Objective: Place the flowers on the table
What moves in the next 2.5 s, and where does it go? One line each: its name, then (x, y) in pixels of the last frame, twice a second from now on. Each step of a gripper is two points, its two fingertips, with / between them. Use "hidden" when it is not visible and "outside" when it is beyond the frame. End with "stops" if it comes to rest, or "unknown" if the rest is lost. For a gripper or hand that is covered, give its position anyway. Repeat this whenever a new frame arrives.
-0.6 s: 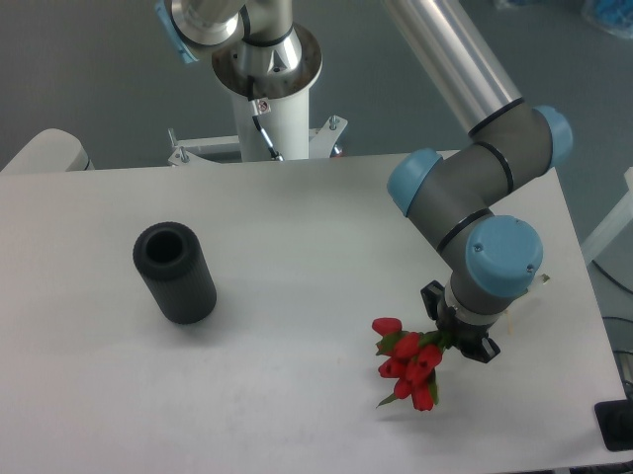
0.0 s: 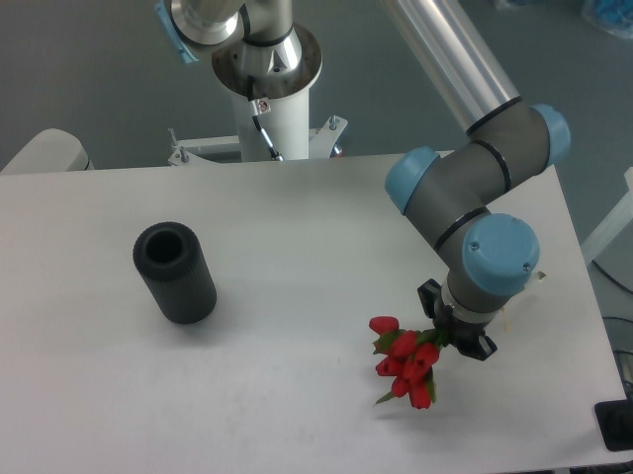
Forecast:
bunch of red tulips: (434, 343) (387, 315) (333, 327) (291, 337) (288, 340) (286, 342)
gripper: (446, 339)/(443, 336) (399, 309)/(397, 306) (317, 301)/(312, 297) (330, 327)/(287, 295) (357, 337)/(314, 302) (411, 353)/(369, 314)

